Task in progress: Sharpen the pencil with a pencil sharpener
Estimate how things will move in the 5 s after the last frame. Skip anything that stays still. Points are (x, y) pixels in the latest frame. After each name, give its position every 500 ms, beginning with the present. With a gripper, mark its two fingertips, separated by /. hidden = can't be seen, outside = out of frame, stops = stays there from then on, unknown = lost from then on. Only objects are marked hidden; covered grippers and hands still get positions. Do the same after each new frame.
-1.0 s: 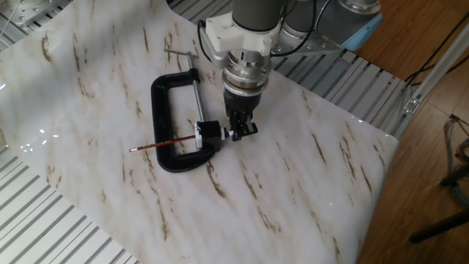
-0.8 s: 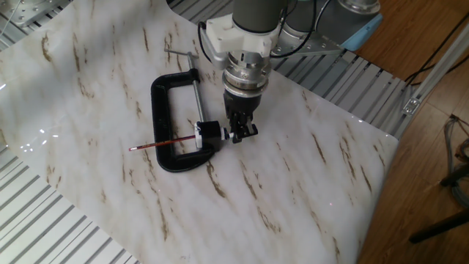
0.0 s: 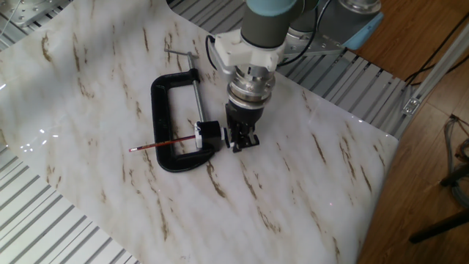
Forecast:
gripper: (237, 148)/(237, 148) (235, 151)/(235, 150) (233, 150)/(233, 150) (234, 143)/(234, 143) (234, 143)/(233, 143) (233, 142)/(233, 141) (233, 142)/(232, 141) (233, 141)/(232, 140) (233, 143)/(231, 139) stops

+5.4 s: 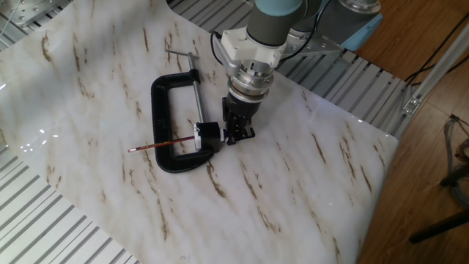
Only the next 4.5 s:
gripper: (232, 145)/(229, 138) (233, 143)/(229, 136) (234, 137)/(231, 132) (236, 123)/(235, 122) (238, 107)/(238, 107) (229, 98)/(229, 98) (220, 109)/(220, 109) (216, 112)/(216, 112) (213, 113)/(213, 112) (212, 113)/(212, 112)

